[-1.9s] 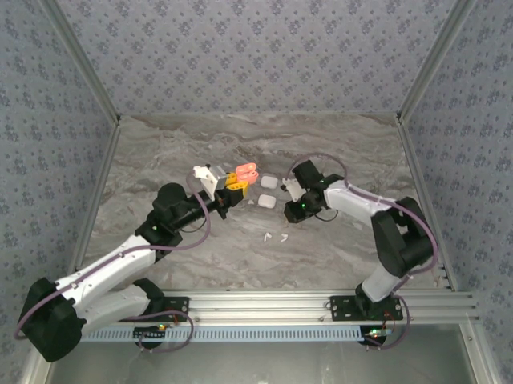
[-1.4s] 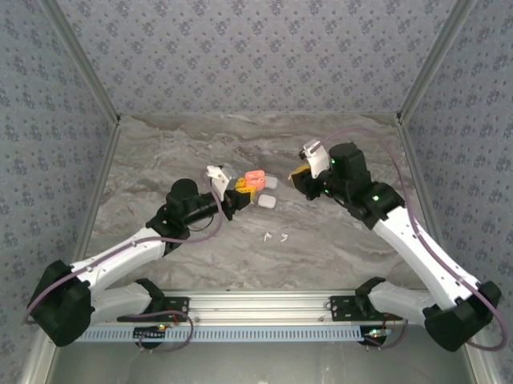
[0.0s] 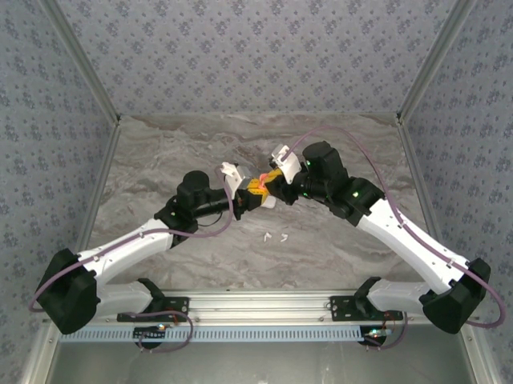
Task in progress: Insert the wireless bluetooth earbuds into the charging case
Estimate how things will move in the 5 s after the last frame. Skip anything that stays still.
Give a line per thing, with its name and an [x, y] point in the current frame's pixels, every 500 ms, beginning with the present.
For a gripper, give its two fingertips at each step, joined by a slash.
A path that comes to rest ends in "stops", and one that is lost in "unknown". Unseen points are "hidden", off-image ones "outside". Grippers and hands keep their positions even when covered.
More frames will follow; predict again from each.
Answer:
orange charging case: [266, 183] [267, 181] [268, 179] [269, 178] [261, 177] [254, 176] [248, 176] [249, 178] stops
robot's left gripper: [265, 187]/[268, 191] [265, 186]/[268, 190] [266, 184]/[268, 188] [266, 183]/[268, 188] [266, 184]/[268, 188] [254, 177]/[257, 181] [244, 177]/[247, 178] [246, 180]/[249, 180] [235, 181]/[246, 181] [205, 161]/[222, 161] [160, 182]/[180, 172]
robot's right gripper: [265, 181]/[269, 177] [264, 184]/[273, 173] [277, 178]/[294, 165] [267, 185]/[275, 174] [271, 184]/[277, 175] [286, 178]/[301, 167] [305, 170]/[328, 164] [305, 168]/[327, 164] [297, 175]/[319, 172] [259, 192]/[281, 179] [226, 207]/[240, 185]

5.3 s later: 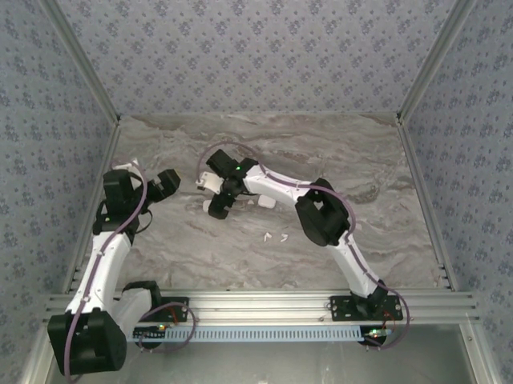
white charging case: [212, 206] [212, 206] [211, 207] [226, 194] hidden hidden hidden hidden [255, 177] stops
robot's left gripper: [153, 186]/[175, 174] [151, 189]/[173, 177] [151, 190]/[173, 178] [164, 186]/[182, 176] [214, 171]/[225, 170] [240, 176]/[245, 176] [243, 175]/[246, 175] [247, 174]/[249, 174] [255, 178]/[257, 181] stops
robot's right gripper: [216, 212]/[225, 189] [211, 215]/[216, 198] [216, 213]/[218, 204] [232, 200]/[235, 190] [248, 181]/[253, 169] [246, 178]/[252, 166] [245, 179]/[250, 168] [252, 178]/[263, 159] [266, 172]/[276, 158] [263, 174]/[272, 163] [263, 171]/[272, 160]

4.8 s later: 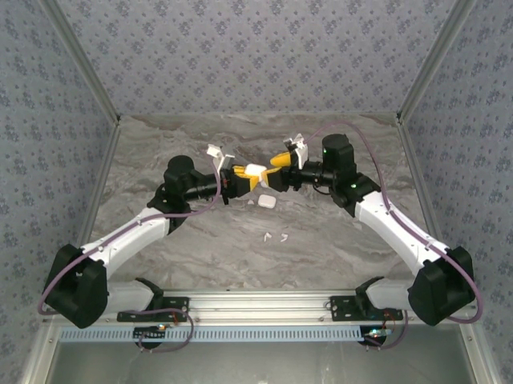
white charging case: [256, 174] [256, 172] [245, 170] [236, 169] [235, 169] [235, 169] [235, 170] [241, 175] [248, 179] [254, 181] [260, 182]
white earbud: [284, 238] [284, 238] [284, 238] [284, 238] hidden hidden hidden hidden hidden hidden [266, 185]
robot's left gripper: [256, 175]/[258, 178] [257, 177]/[258, 180] [247, 179]/[249, 182] [236, 172]/[239, 176] [235, 173]/[239, 176] [235, 173]/[238, 177] [235, 174]/[238, 177] [238, 177]/[241, 180] [256, 186]/[258, 190] [261, 190]/[263, 194] [262, 188]/[264, 192]
robot's right gripper: [263, 173]/[272, 162] [263, 164]/[273, 154] [277, 172]/[289, 164] [282, 226]/[296, 223] [282, 239]/[292, 238] [281, 236]/[289, 235] [281, 236]/[287, 235] [285, 216]/[289, 214] [289, 186]/[292, 182] [276, 181]/[279, 176] [271, 180]/[274, 175]

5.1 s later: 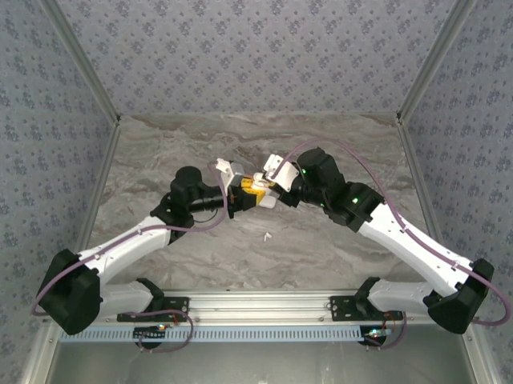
white charging case: [261, 182] [262, 182] [261, 181] [245, 175] [235, 172] [234, 173] [235, 175] [238, 176] [240, 178] [252, 180] [255, 181]
white earbud: [266, 185] [265, 186] hidden [243, 174] [240, 174] [239, 175] [240, 176] [243, 178] [245, 179] [257, 182] hidden
white earbud: [267, 236] [267, 236] [267, 236] [267, 236] [267, 236] hidden hidden hidden [265, 206] [265, 183] [256, 178]
robot's left gripper: [262, 188]/[264, 192] [263, 189]/[265, 193] [265, 187]/[267, 191] [248, 179]/[251, 183] [233, 176]/[237, 180] [234, 178]/[238, 181] [234, 178]/[238, 181] [234, 178]/[238, 181] [240, 182]/[244, 185] [252, 185]/[254, 189] [255, 185]/[257, 190]
robot's right gripper: [271, 180]/[274, 175] [269, 185]/[272, 179] [267, 181]/[275, 165] [280, 179]/[297, 165] [269, 220]/[284, 211] [262, 234]/[271, 227] [263, 236]/[269, 231] [266, 236]/[269, 233] [267, 203]/[270, 200] [271, 175]/[274, 171] [257, 175]/[261, 170]

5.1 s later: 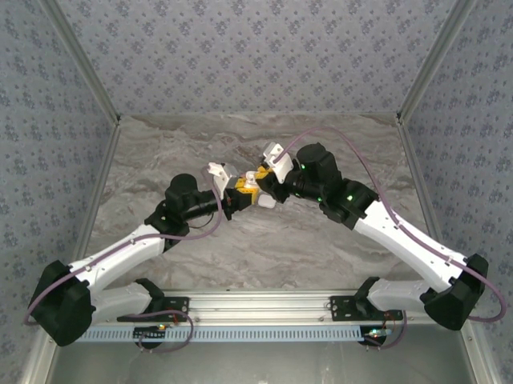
white charging case: [255, 181] [255, 181] [255, 179] [256, 177] [256, 177] [256, 179] [253, 179] [248, 195] [247, 200] stops
robot's left gripper: [255, 185]/[257, 190] [255, 186]/[258, 190] [255, 184]/[258, 188] [256, 181]/[258, 185] [257, 181]/[259, 185] [257, 182]/[259, 186] [253, 181]/[256, 184] [248, 197]/[251, 197] [247, 204]/[250, 203] [240, 203]/[250, 202] [227, 188]/[247, 189]
robot's right gripper: [256, 176]/[259, 171] [252, 177]/[255, 173] [252, 180]/[259, 169] [266, 178]/[280, 159] [252, 190]/[261, 173] [257, 192]/[265, 171] [271, 181]/[288, 163] [286, 177]/[306, 162] [287, 179]/[308, 165] [293, 180]/[315, 168] [315, 175]/[343, 166]

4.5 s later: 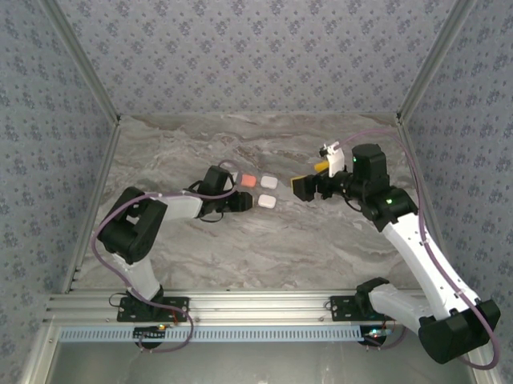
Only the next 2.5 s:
robot's left gripper: [240, 203]/[250, 202] [227, 189]/[247, 189] [180, 176]/[209, 177] [147, 187]/[178, 185] [148, 189]/[176, 188] [140, 182]/[168, 178]
robot's right gripper: [292, 180]/[315, 168] [314, 175]/[342, 165] [355, 193]/[385, 200] [348, 188]/[375, 191] [342, 182]/[370, 184] [342, 182]/[369, 184]

